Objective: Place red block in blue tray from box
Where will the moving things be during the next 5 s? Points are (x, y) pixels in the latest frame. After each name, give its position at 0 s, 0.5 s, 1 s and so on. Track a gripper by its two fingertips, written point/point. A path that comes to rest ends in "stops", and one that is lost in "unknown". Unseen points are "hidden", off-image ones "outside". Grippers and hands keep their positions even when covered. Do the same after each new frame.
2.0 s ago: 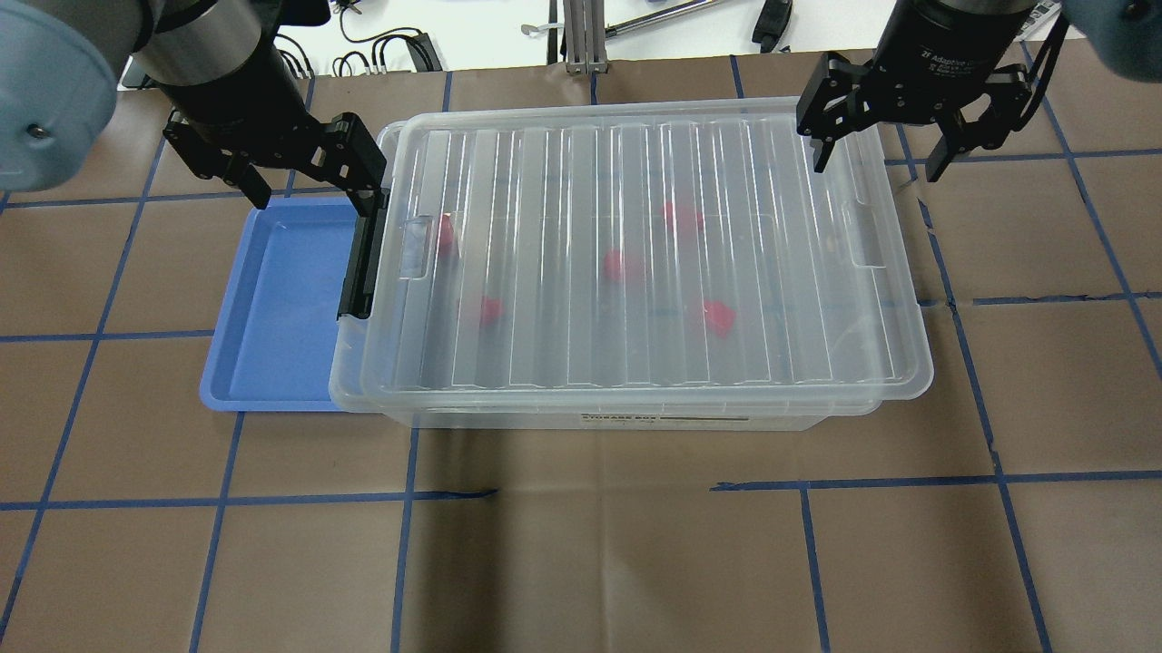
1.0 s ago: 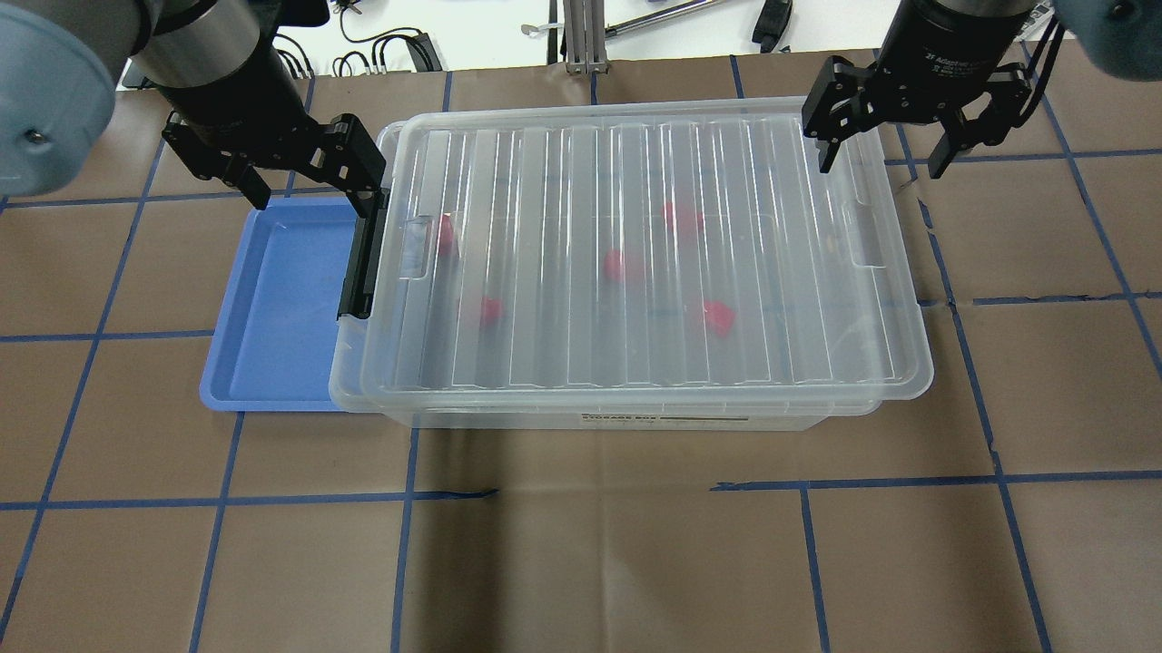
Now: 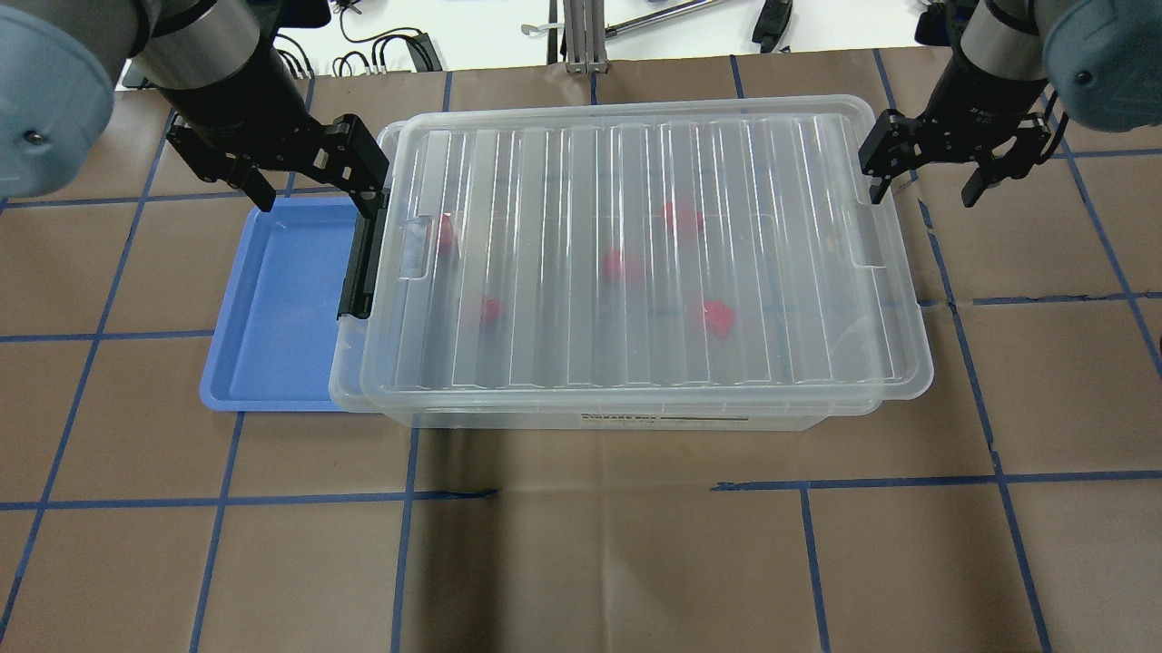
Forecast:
clear plastic box lid: (641, 254) (641, 254) (641, 254) (649, 254) (657, 254) (670, 254) (700, 254) (722, 253) (746, 252) (775, 252) (787, 250)
robot's left gripper: (276, 205)/(368, 210) (275, 207)/(368, 213) (275, 210)/(368, 215) (275, 211)/(368, 216) (275, 210)/(367, 216) (274, 212)/(367, 218) (273, 213)/(366, 219) (282, 208)/(370, 222) (302, 207)/(377, 240) (320, 205)/(376, 254) (344, 197)/(361, 262)
robot's right gripper: (877, 198)/(962, 201) (870, 232)/(952, 235) (880, 241)/(961, 244) (880, 249)/(960, 252) (893, 246)/(973, 248) (910, 241)/(990, 240) (941, 237)/(1020, 233) (966, 236)/(1046, 228) (988, 236)/(1067, 225) (1012, 236)/(1091, 224) (1024, 235)/(1103, 223)

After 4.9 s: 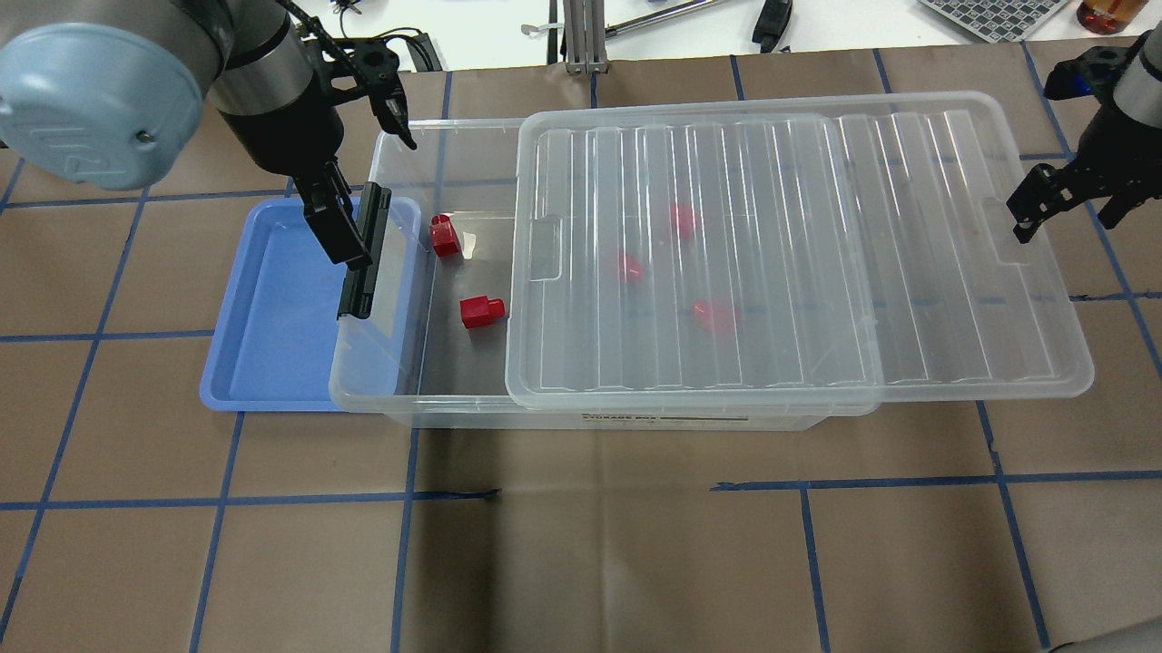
clear plastic box lid: (786, 250) (790, 250) (801, 250) stops
red block: (481, 312) (481, 312) (481, 312) (481, 312) (481, 312) (481, 312) (481, 312) (481, 312) (483, 306) (475, 287) (459, 263)
robot's left gripper: (341, 199)/(362, 263) (374, 198)/(375, 264) (412, 215)/(412, 277) (433, 236)/(435, 297) (455, 264)/(458, 322) (478, 270)/(480, 325) (480, 277)/(482, 331) (481, 283)/(482, 330) (484, 295)/(485, 318) (479, 279)/(479, 300) (462, 256)/(464, 279)
robot's right gripper: (1023, 236)/(1102, 223) (1028, 233)/(1107, 220) (1041, 234)/(1122, 219) (1057, 213)/(1142, 199) (1024, 152)/(1118, 142) (874, 130)/(969, 134) (809, 152)/(902, 165) (791, 152)/(885, 164) (796, 151)/(891, 161) (802, 172)/(899, 183) (802, 179)/(900, 190)

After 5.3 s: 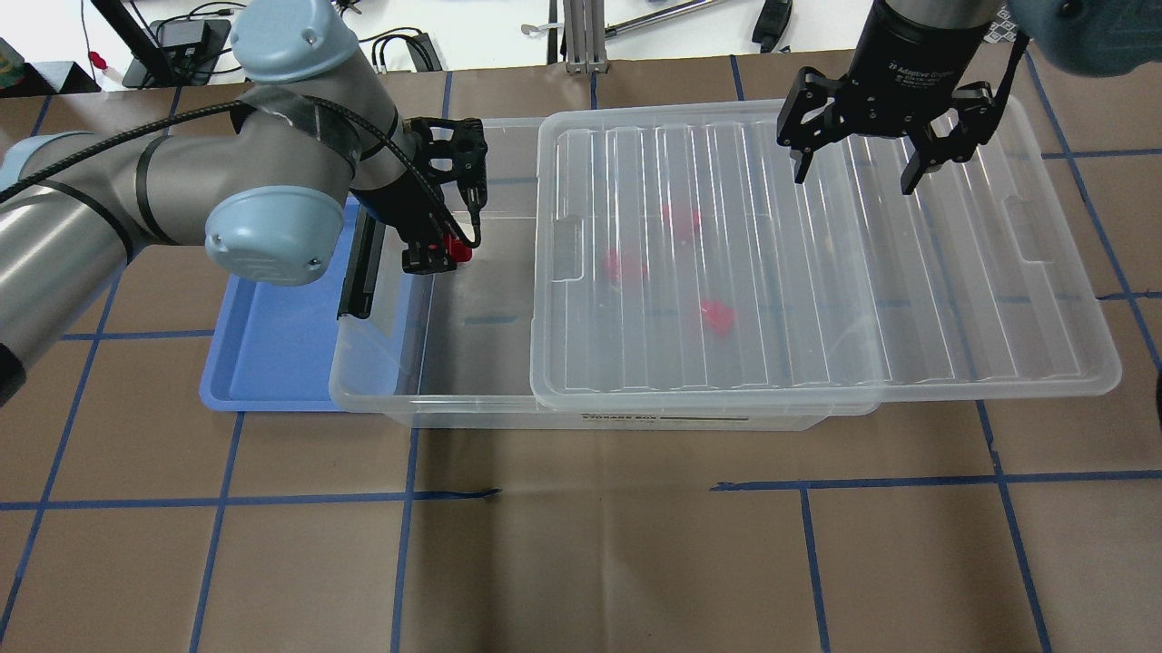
clear plastic box lid: (810, 250) (810, 250) (810, 250) (810, 250) (810, 250) (810, 250) (810, 250) (810, 250) (810, 250) (806, 250) (779, 251)
red block: (448, 250) (362, 234) (282, 230) (283, 253) (305, 287) (310, 299) (314, 309) stops
robot's left gripper: (447, 243)/(448, 267) (372, 221)/(373, 247) (283, 222)/(282, 246) (285, 245)/(280, 267) (309, 280)/(304, 300) (316, 286)/(309, 319) (301, 255)/(293, 312) (258, 228)/(247, 291) (238, 216)/(230, 289) (299, 227)/(323, 294) (320, 234)/(397, 261)
robot's right gripper: (802, 178)/(900, 189) (801, 177)/(898, 188) (812, 169)/(909, 181) (885, 152)/(983, 164) (1006, 153)/(1101, 158) (1094, 177)/outside (1118, 226)/outside (1108, 256)/outside (1097, 255)/outside (1079, 250)/(1160, 254) (1053, 244)/(1135, 247)

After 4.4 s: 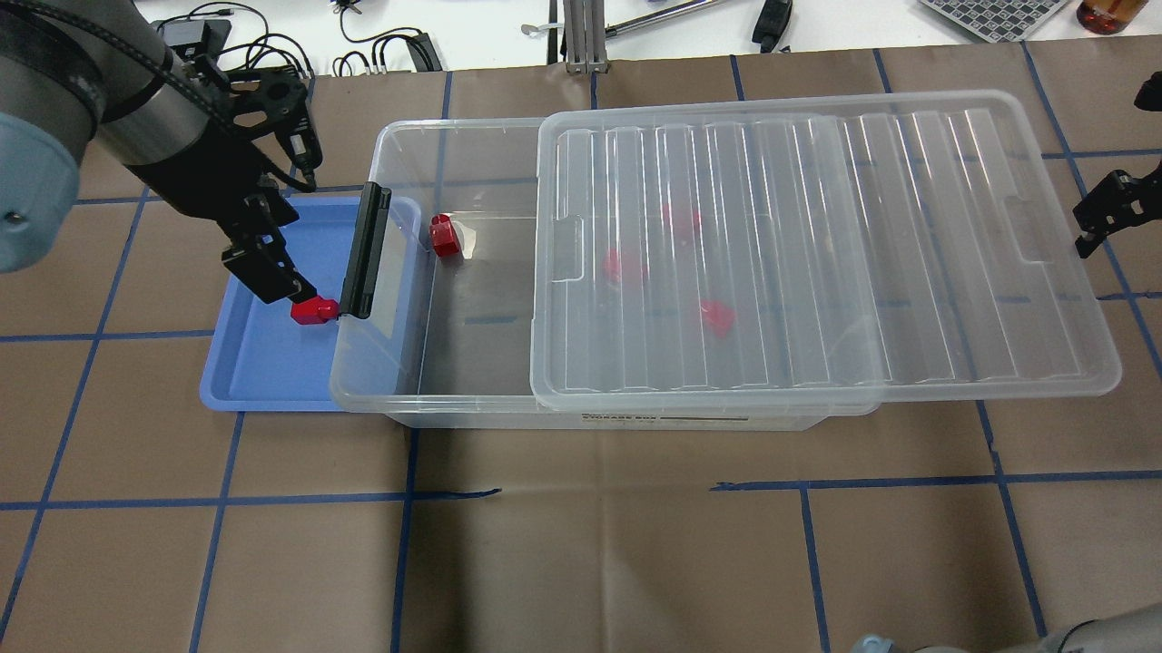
clear plastic box lid: (810, 250) (783, 251) (756, 252) (728, 252) (711, 253) (698, 254) (697, 254) (697, 254) (695, 254) (680, 256) (665, 256)
robot's left gripper: (291, 226)/(307, 295) (320, 233)/(392, 268) (302, 227)/(393, 234) (275, 216)/(367, 219) stops
robot's right gripper: (1082, 251)/outside (1057, 245)/(1139, 248) (1025, 243)/(1105, 248) (994, 241)/(1074, 247) (976, 239)/(1055, 244) (954, 240)/(1035, 245) (930, 241)/(1010, 246) (911, 239)/(989, 246) (887, 238)/(961, 250) (859, 248)/(929, 262) (830, 247)/(900, 261)

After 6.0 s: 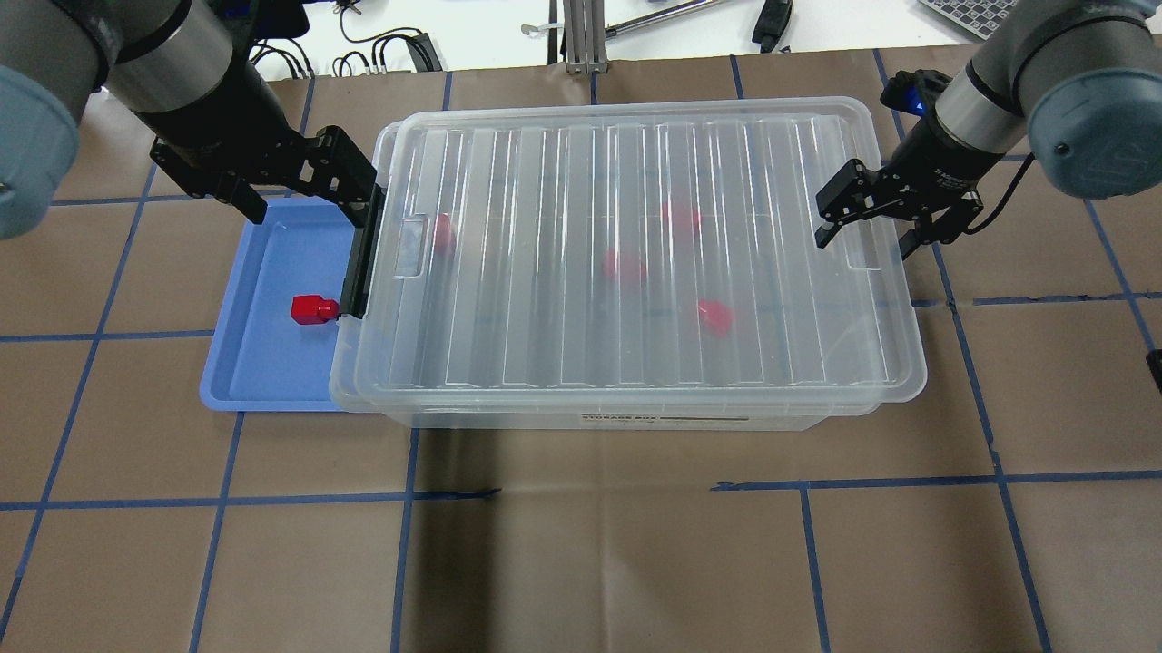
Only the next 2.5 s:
robot's right gripper: (829, 234)/(899, 247) (876, 172)/(954, 177) (862, 130)/(949, 139) (795, 132)/(888, 140) (787, 167)/(880, 171) (789, 145)/(884, 149)

